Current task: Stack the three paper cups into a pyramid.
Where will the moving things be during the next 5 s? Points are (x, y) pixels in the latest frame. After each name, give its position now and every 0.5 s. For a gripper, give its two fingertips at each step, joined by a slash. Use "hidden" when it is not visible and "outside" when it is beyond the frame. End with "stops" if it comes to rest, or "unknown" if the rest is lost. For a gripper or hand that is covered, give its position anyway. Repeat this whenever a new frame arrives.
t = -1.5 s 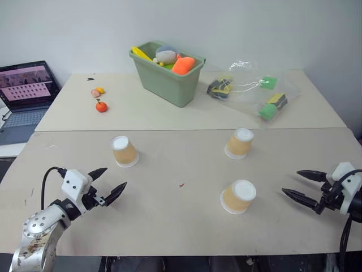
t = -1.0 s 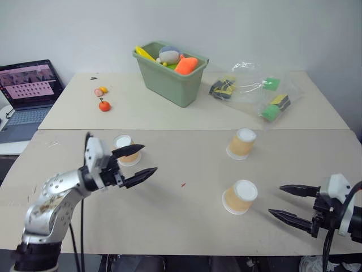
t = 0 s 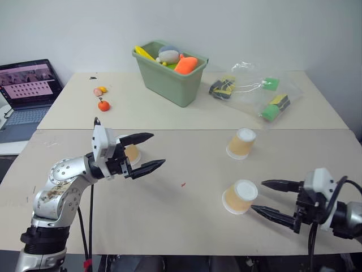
brown paper cup: (239, 197) (236, 194) (234, 190) (205, 177) (173, 170) (164, 171) (170, 167) (170, 167) stops
brown paper cup: (240, 143) (240, 143) (240, 143) (240, 143) (235, 142) (232, 141) hidden (233, 141) (230, 140) (227, 142) (213, 154)
brown paper cup: (127, 151) (126, 151) (126, 151) (126, 151) (121, 151) (118, 152) (121, 151) (120, 151) stops
left gripper: (154, 134)/(166, 160) (149, 144)/(161, 169) (145, 154)/(157, 177) (135, 157)/(148, 179) (121, 164)/(138, 185) (116, 165)/(134, 185) (126, 159)/(143, 180) (133, 155)/(147, 177) (136, 149)/(151, 171) (137, 148)/(153, 170) (132, 153)/(148, 174)
right gripper: (261, 183)/(251, 206) (248, 178)/(239, 199) (235, 173)/(227, 192) (205, 158)/(200, 178) (170, 152)/(167, 173) (164, 150)/(160, 173) (197, 128)/(191, 147) (249, 126)/(234, 140) (245, 135)/(230, 148) (234, 128)/(220, 141) (216, 138)/(206, 155)

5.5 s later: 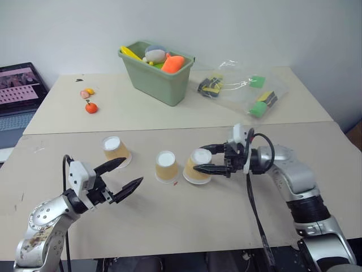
brown paper cup: (118, 152) (118, 152) (118, 152) (118, 152) (118, 151) (118, 151) (118, 151) (118, 151) (119, 150) (124, 146) (123, 143)
left gripper: (126, 158)/(144, 177) (126, 155)/(144, 174) (127, 152)/(145, 170) (113, 150)/(134, 165) (77, 157)/(101, 162) (79, 152)/(102, 157) (70, 154)/(95, 156) (71, 151)/(96, 152) (90, 145)/(113, 148) (101, 143)/(122, 148) (113, 130)/(135, 135)
right gripper: (199, 148)/(193, 168) (200, 147)/(195, 166) (206, 143)/(203, 161) (218, 143)/(213, 160) (234, 149)/(226, 164) (224, 159)/(218, 177) (230, 154)/(223, 171) (235, 148)/(228, 165) (223, 147)/(220, 168) stops

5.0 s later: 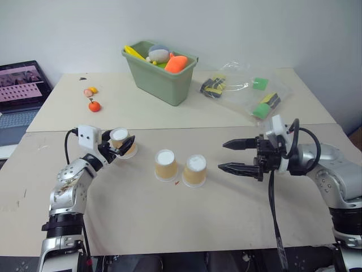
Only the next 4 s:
brown paper cup: (123, 143) (134, 144) (153, 119) (166, 121) (175, 142) (183, 149) (182, 148) (178, 150) (178, 150)
left gripper: (113, 130)/(135, 135) (127, 128)/(144, 135) (149, 98)/(164, 112) (166, 98)/(178, 115) (179, 121)/(188, 139) (188, 128)/(195, 147) (190, 127)/(196, 146) (181, 125)/(189, 145) (138, 125)/(153, 135)
right gripper: (222, 146)/(218, 167) (223, 146)/(218, 167) (223, 146)/(218, 167) (225, 146)/(218, 166) (226, 146)/(219, 166) (227, 146)/(220, 166) (226, 146)/(219, 166) (230, 144)/(223, 164) (250, 138)/(239, 151)

